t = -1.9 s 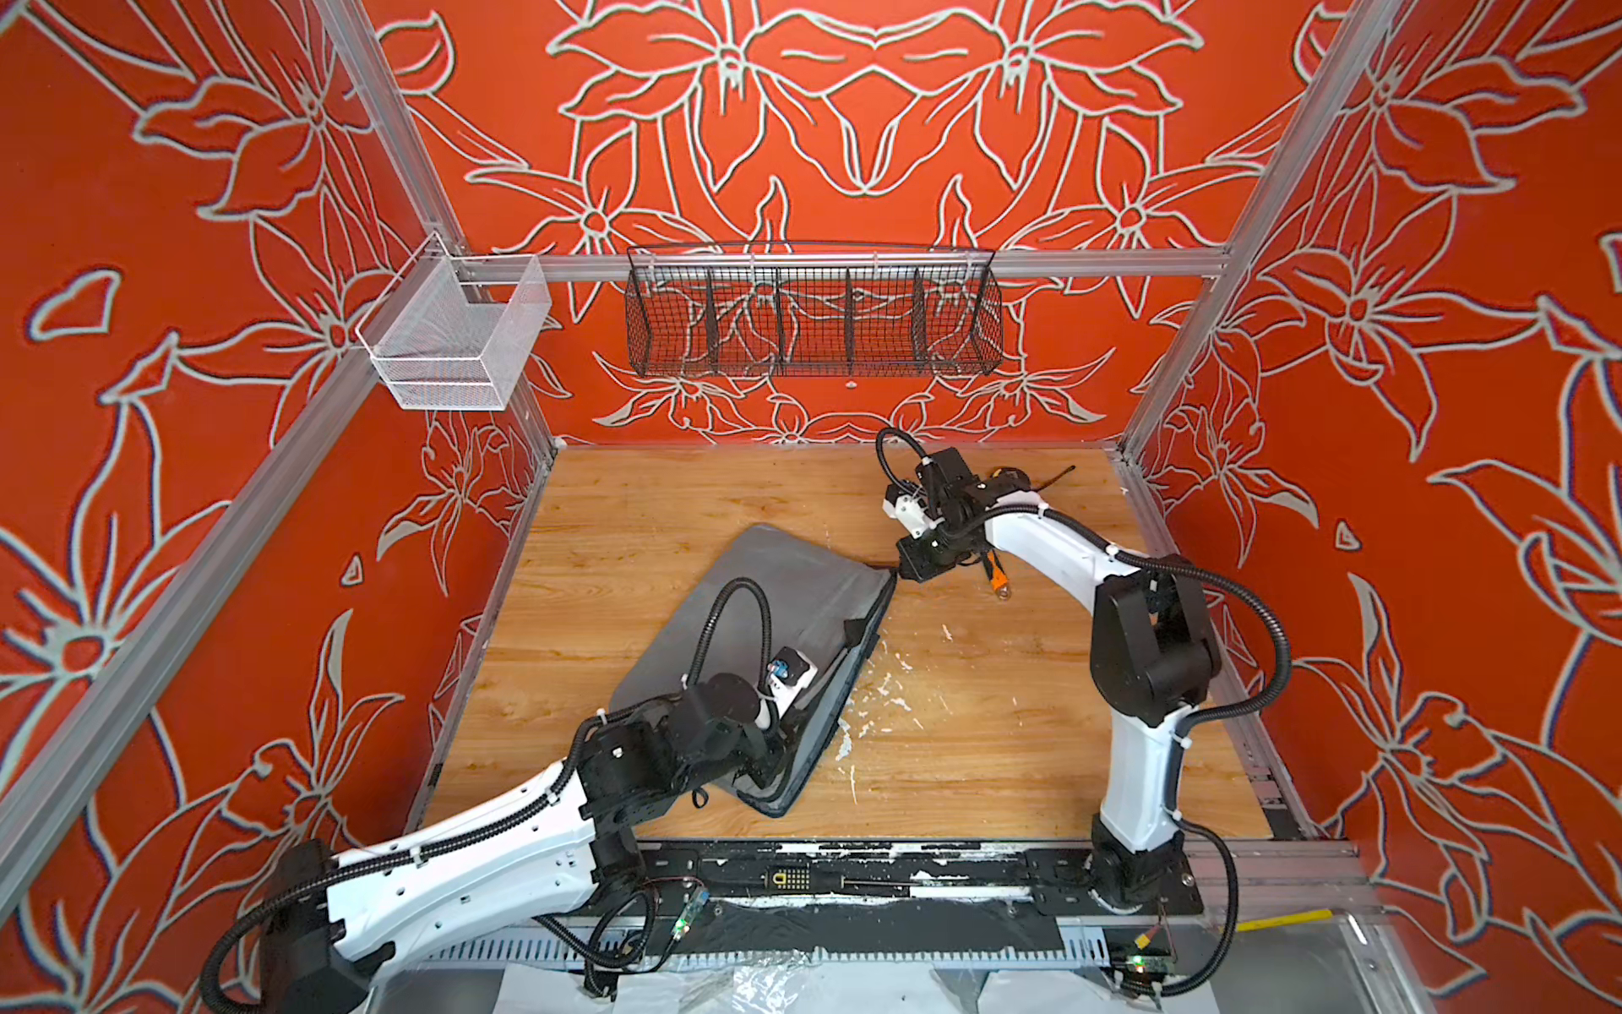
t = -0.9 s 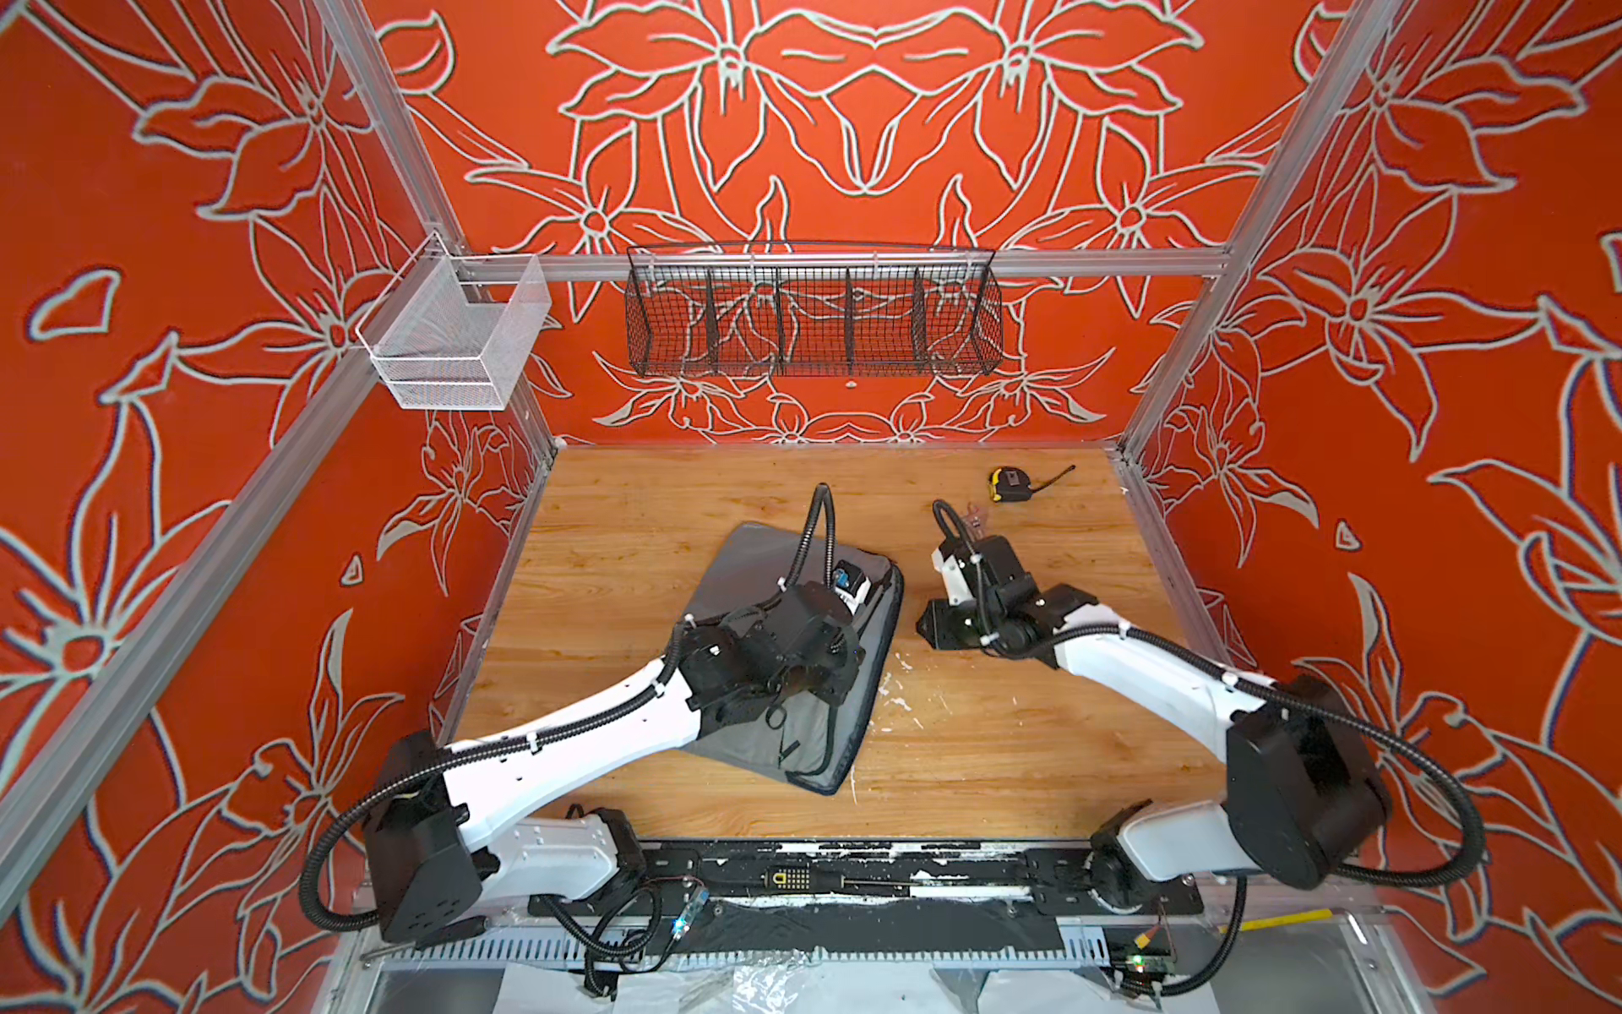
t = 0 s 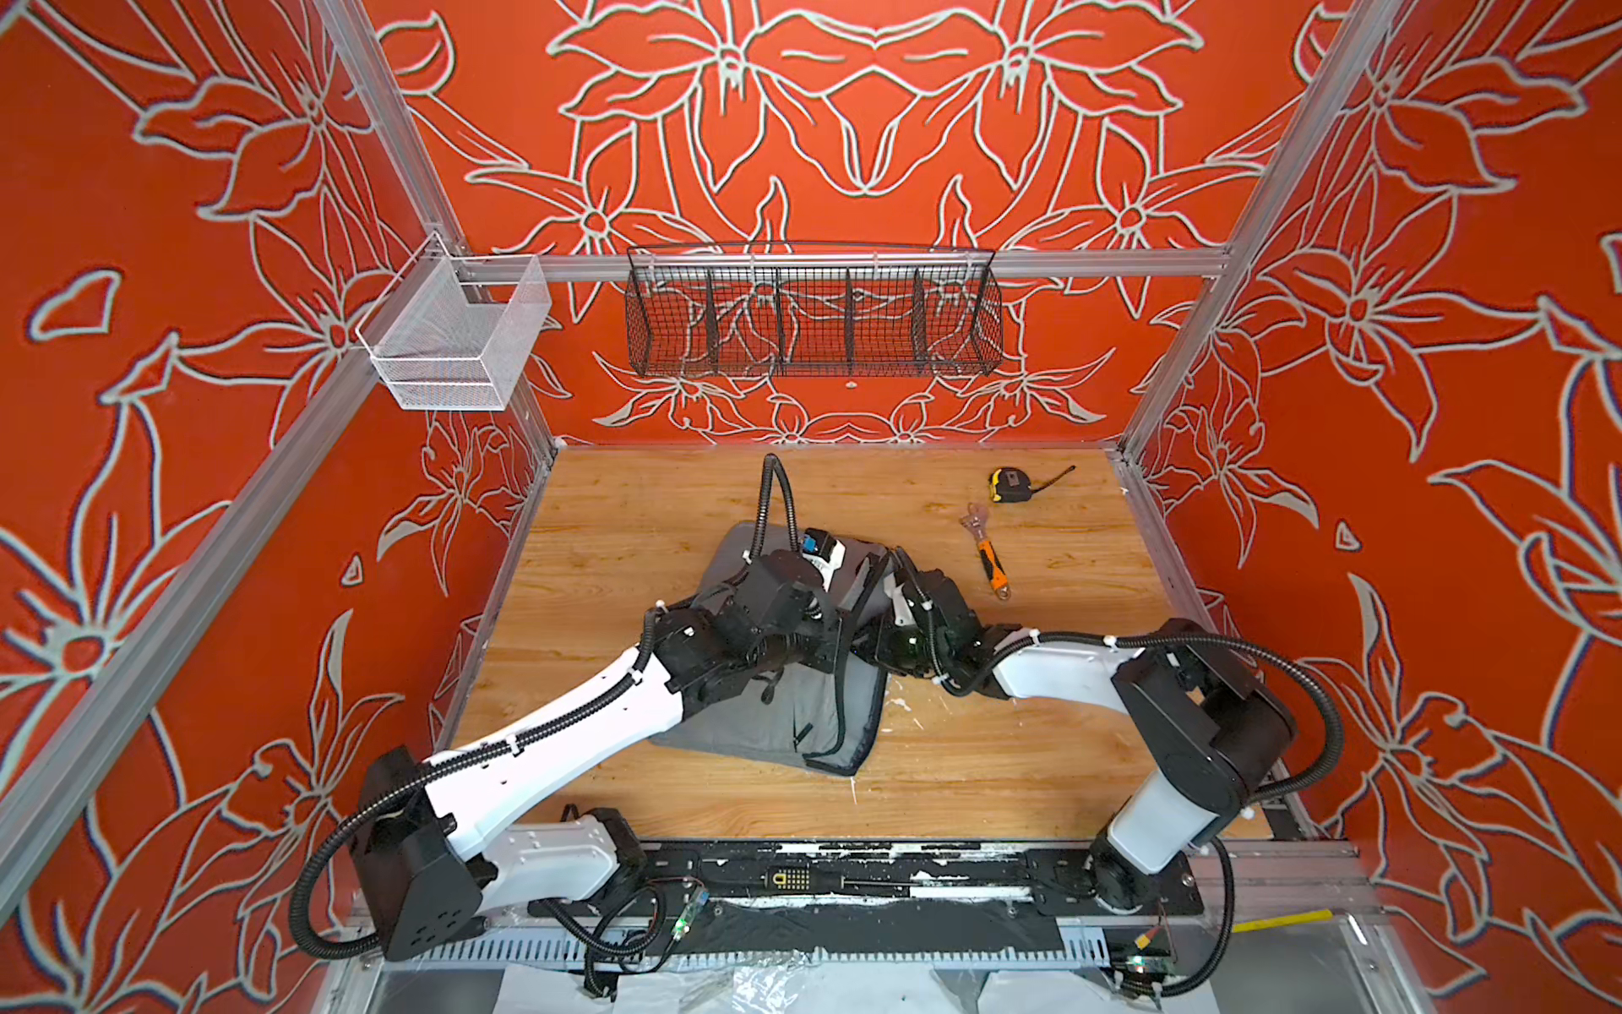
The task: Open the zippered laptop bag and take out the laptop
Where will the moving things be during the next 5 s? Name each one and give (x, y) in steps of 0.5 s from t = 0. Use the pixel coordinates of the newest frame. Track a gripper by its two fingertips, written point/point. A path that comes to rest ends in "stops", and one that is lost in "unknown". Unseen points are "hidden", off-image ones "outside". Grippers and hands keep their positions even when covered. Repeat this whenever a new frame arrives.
left gripper: (839, 657)/(841, 646) (834, 646)/(836, 636) (821, 629)/(821, 619) (814, 601)/(814, 591) (800, 631)/(800, 621) (786, 645)/(786, 635) (805, 650)/(805, 634) (841, 676)/(847, 656) (834, 682)/(841, 664) (820, 667)/(826, 653) (801, 655)/(804, 643)
right gripper: (857, 636)/(857, 654) (836, 636)/(836, 657) (821, 631)/(821, 651) (814, 629)/(816, 649) (825, 627)/(827, 645) (833, 620)/(837, 636) stops

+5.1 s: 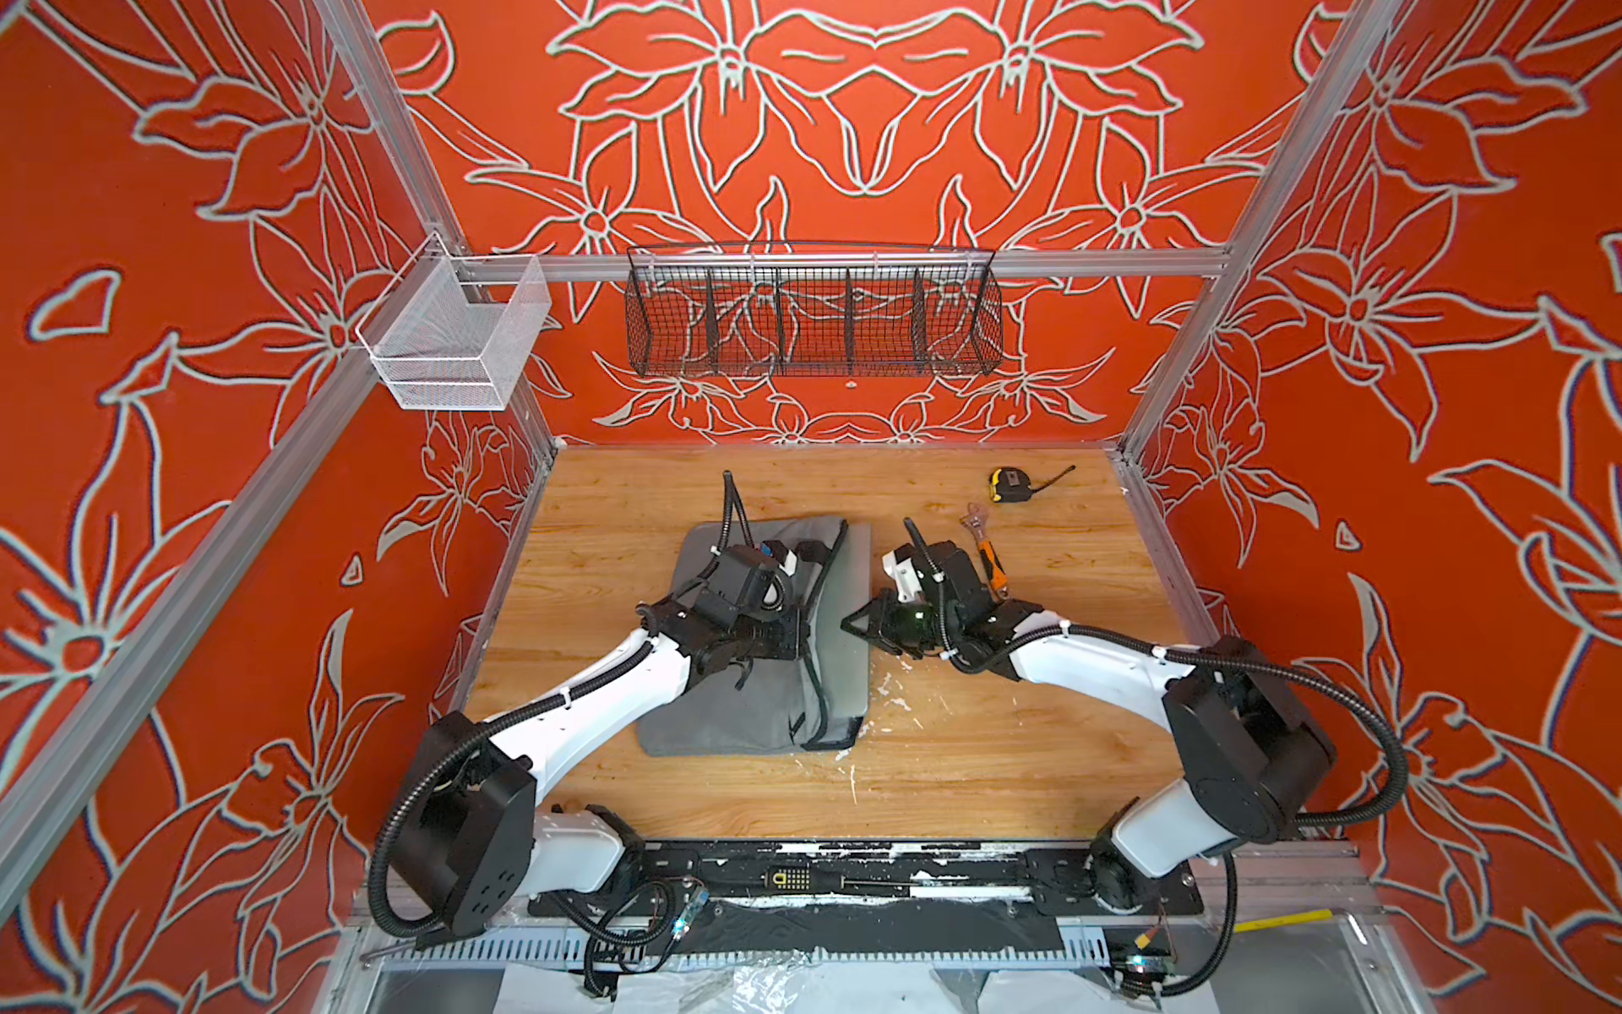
grey laptop bag: (745, 636) (730, 638) (692, 644) (710, 652) (720, 654) (705, 649) (702, 634) (696, 600) (689, 582) stops
silver laptop: (791, 631) (776, 631) (738, 631) (766, 635) (803, 629) (829, 624) (852, 621) (864, 606) (878, 594) (895, 587) (909, 576)
left gripper: (798, 654)/(801, 641) (787, 651)/(791, 639) (767, 644)/(772, 632) (784, 661)/(793, 648) (793, 664)/(803, 651) (770, 672)/(781, 662) (758, 669)/(768, 659) (741, 625)/(751, 621) (741, 593)/(751, 593) (750, 589)/(766, 587) (775, 594)/(791, 579)
right gripper: (841, 619)/(844, 629) (825, 616)/(827, 627) (783, 611)/(786, 621) (814, 626)/(816, 634) (852, 619)/(854, 629) (864, 611)/(867, 621) (879, 608)/(882, 619) (892, 598)/(895, 606) (906, 588)/(909, 598) (923, 584)/(925, 592) (937, 574)/(939, 583)

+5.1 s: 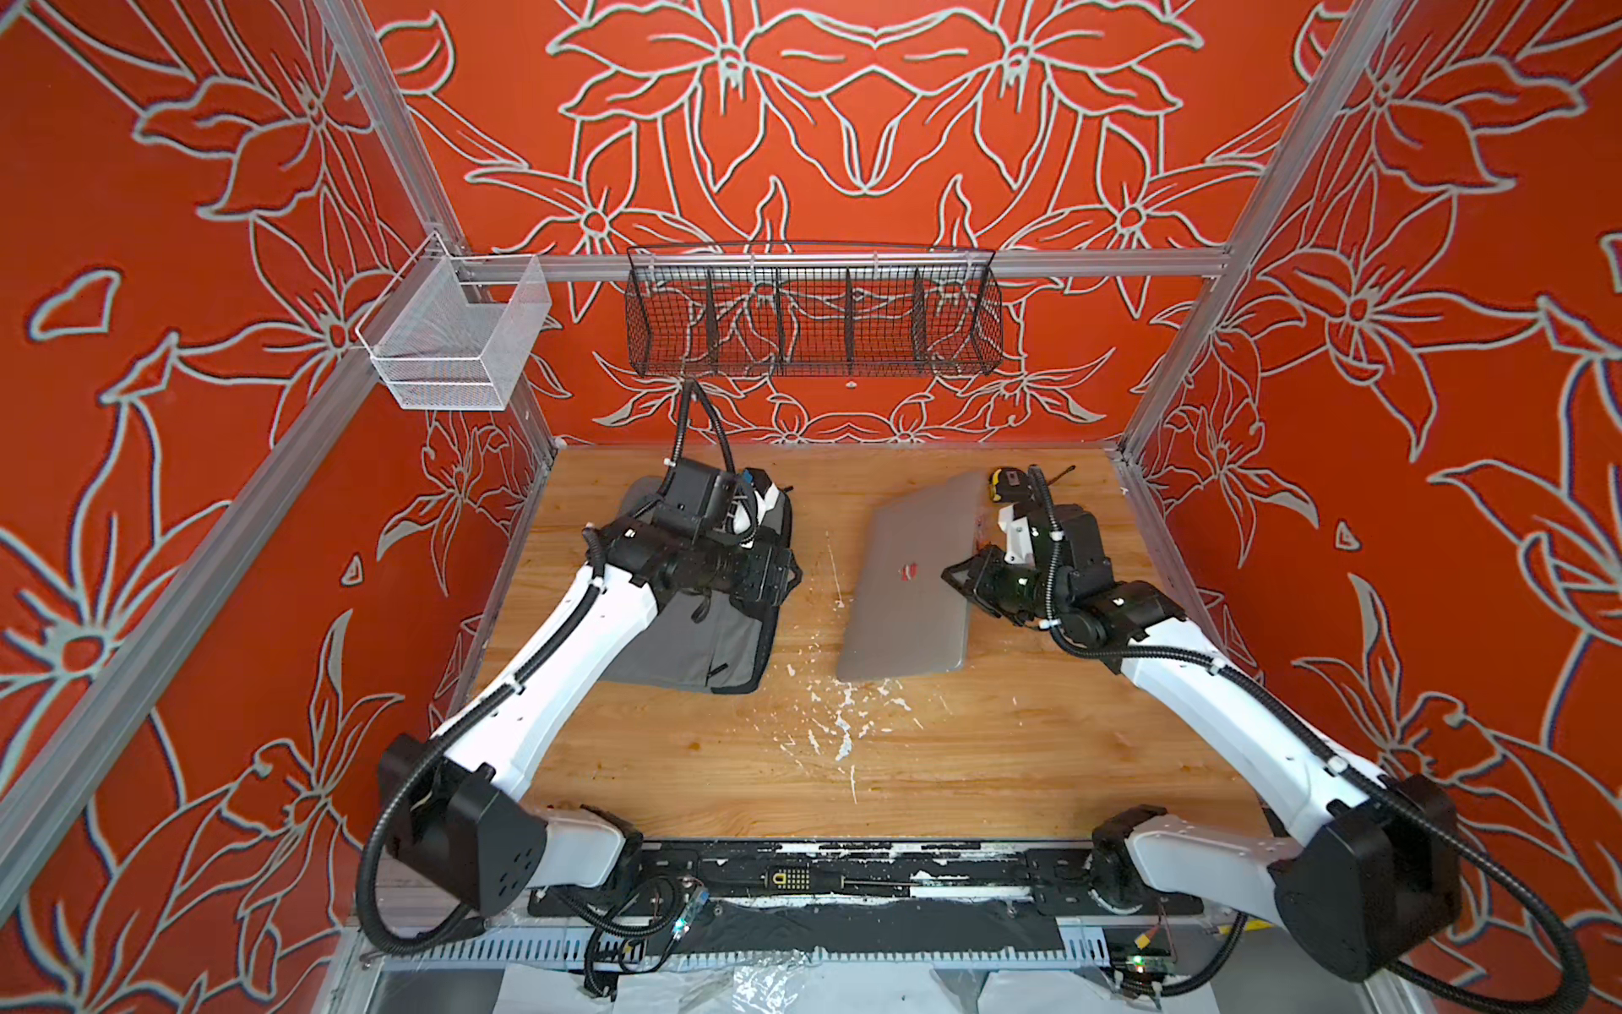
silver laptop: (912, 573) (889, 578) (871, 577) (854, 573) (852, 568) (852, 568) (854, 572) (854, 575) stops
left gripper: (783, 596)/(798, 575) (782, 630)/(792, 611) (782, 639)/(792, 621) (781, 639)/(791, 621) (774, 659)/(786, 641) (773, 657)/(786, 639) (771, 657)/(783, 639) (770, 657)/(783, 639) (770, 657)/(783, 639) (766, 650)/(776, 630) (741, 610)/(746, 585)
right gripper: (940, 570)/(943, 581) (917, 572)/(919, 581) (901, 570)/(903, 577) (887, 565)/(890, 573) (885, 561)/(887, 568) (884, 560)/(887, 568) (889, 567)/(892, 575) (890, 570)/(892, 578) (900, 580)/(903, 589) (921, 586)/(924, 599) (975, 567)/(976, 589)

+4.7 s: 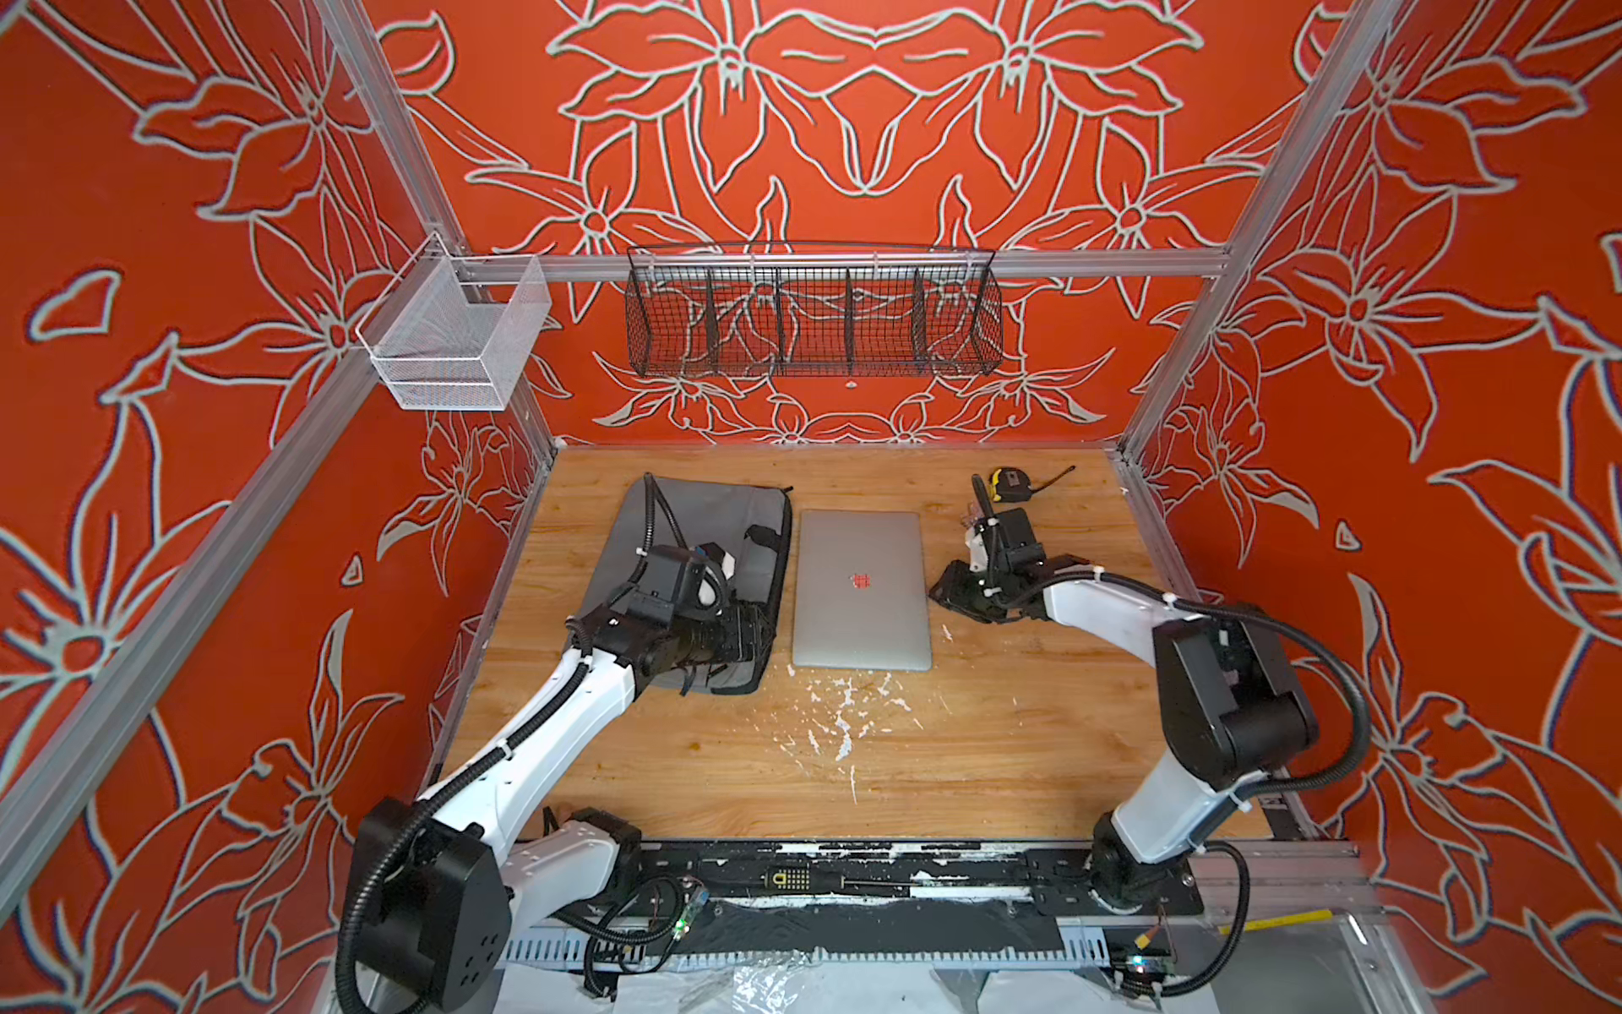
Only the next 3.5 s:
left gripper: (763, 646)/(770, 624) (727, 586)/(731, 559) (689, 618)/(686, 590) (680, 644)/(675, 618) (686, 639)/(683, 614) stops
right gripper: (930, 586)/(933, 601) (1004, 555)/(1005, 582) (1027, 598)/(1027, 628) (1037, 610)/(1035, 640) (1036, 604)/(1033, 633) (1031, 596)/(1028, 625) stops

